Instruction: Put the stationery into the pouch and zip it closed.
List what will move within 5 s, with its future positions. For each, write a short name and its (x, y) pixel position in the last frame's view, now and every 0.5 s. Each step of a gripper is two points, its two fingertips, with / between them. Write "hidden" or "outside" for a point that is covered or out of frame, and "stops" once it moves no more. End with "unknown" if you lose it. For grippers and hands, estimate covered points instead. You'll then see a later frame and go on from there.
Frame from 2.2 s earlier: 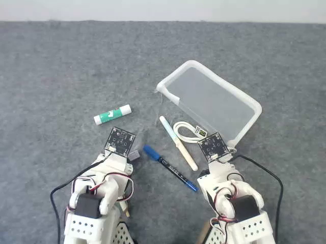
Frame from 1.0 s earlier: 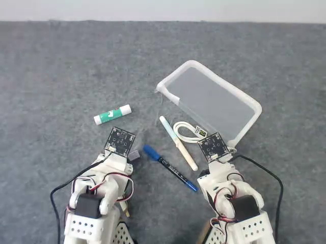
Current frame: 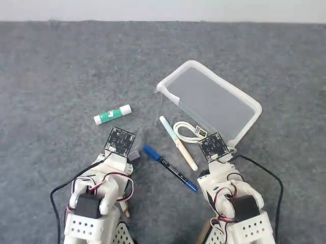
right gripper: (210, 162)/(213, 160) (210, 162)/(213, 160) (210, 162)/(213, 160) (210, 162)/(213, 160) (210, 162)/(213, 160) (210, 162)/(213, 160) (214, 150)/(218, 149) (220, 133)/(224, 133) (226, 116)/(230, 117) (223, 124)/(233, 125) (220, 131)/(237, 133)

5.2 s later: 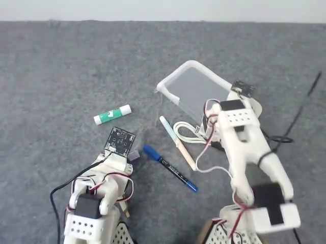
white mesh zipper pouch: (210, 101) (210, 101) (210, 100) (209, 98) (209, 98) (209, 98) (209, 98) (209, 98) (209, 98) (206, 92) (203, 91)
right gripper: (219, 134)/(238, 136) (216, 137)/(235, 142) (216, 140)/(229, 143) (213, 142)/(221, 144) (210, 138)/(221, 139) (208, 133)/(222, 133) (211, 131)/(227, 132) (213, 136)/(229, 140) (211, 141)/(225, 145) (211, 141)/(221, 144) (211, 137)/(218, 138)

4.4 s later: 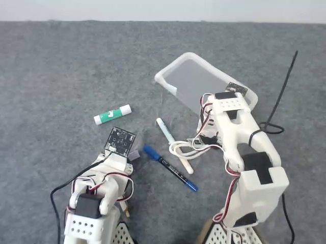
white mesh zipper pouch: (206, 92) (204, 91) (201, 92) (197, 93) (194, 94) (194, 94) (194, 94) (193, 93) (189, 91) (186, 89) (183, 88)
right gripper: (211, 142)/(222, 145) (212, 137)/(218, 138) (209, 138)/(219, 137) (206, 140)/(219, 135) (204, 142)/(220, 133) (203, 149)/(219, 140) (203, 154)/(217, 146) (203, 151)/(211, 147) (195, 139)/(201, 135) (186, 126)/(192, 122) (181, 121)/(185, 118)

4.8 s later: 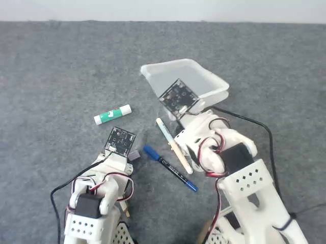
white mesh zipper pouch: (183, 87) (183, 89) (183, 91) (182, 92) (182, 92) (182, 94) (179, 97) (176, 101) (171, 104) (163, 104) (160, 102)
left gripper: (120, 151)/(124, 152) (120, 151)/(123, 152) (119, 150)/(123, 151) (116, 146)/(120, 147) (113, 134)/(132, 139) (121, 125)/(151, 133) (128, 123)/(157, 131) (131, 124)/(156, 129) (132, 124)/(150, 128) (126, 123)/(129, 124) (118, 121)/(121, 122)
right gripper: (181, 118)/(186, 115) (180, 125)/(185, 122) (179, 132)/(183, 128) (178, 135)/(183, 131) (178, 134)/(183, 131) (175, 136)/(180, 132) (171, 138)/(176, 135) (168, 140)/(173, 137) (167, 142)/(172, 138) (174, 136)/(180, 132) (187, 126)/(194, 122)

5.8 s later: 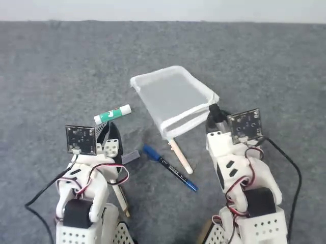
white mesh zipper pouch: (174, 100) (166, 101) (161, 102) (159, 102) (157, 102) (156, 103) (154, 106) (151, 111) (146, 108) (129, 104) (108, 100)
left gripper: (108, 121)/(112, 121) (118, 125)/(140, 129) (123, 124)/(152, 131) (120, 120)/(144, 125) (122, 120)/(139, 124) (125, 121)/(133, 126) (122, 127)/(126, 130) (118, 121)/(122, 125) (112, 110)/(116, 112) (92, 108)/(96, 108) (69, 107)/(73, 107)
right gripper: (211, 112)/(219, 109) (197, 117)/(205, 113) (188, 122)/(195, 117) (186, 126)/(193, 121) (184, 128)/(191, 123) (182, 130)/(190, 125) (182, 130)/(190, 125) (196, 125)/(219, 115) (196, 123)/(218, 113) (187, 122)/(209, 113) (177, 123)/(197, 114)

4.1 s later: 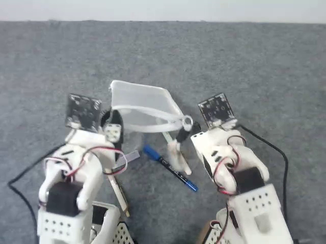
white mesh zipper pouch: (145, 108) (125, 103) (104, 99) (88, 96) (88, 96) (88, 96) (87, 97) (84, 96) stops
pastel blue and pink pen: (175, 146) (175, 146) (175, 146) (175, 146) (174, 146) (174, 146) (179, 151) (185, 155) (185, 156) (179, 155) (174, 153)
left gripper: (111, 108)/(115, 109) (88, 108)/(92, 108) (64, 107)/(69, 107) (45, 107)/(50, 106) (45, 107)/(50, 106) (45, 108)/(50, 107) (44, 108)/(49, 107) (41, 110)/(45, 109) stops
right gripper: (196, 122)/(218, 113) (185, 123)/(206, 113) (175, 123)/(195, 114) (167, 125)/(184, 115) (162, 135)/(178, 125) (161, 140)/(176, 129) (166, 141)/(176, 134) (172, 142)/(178, 138) (172, 142)/(178, 138) (167, 137)/(173, 133) (161, 132)/(168, 129)

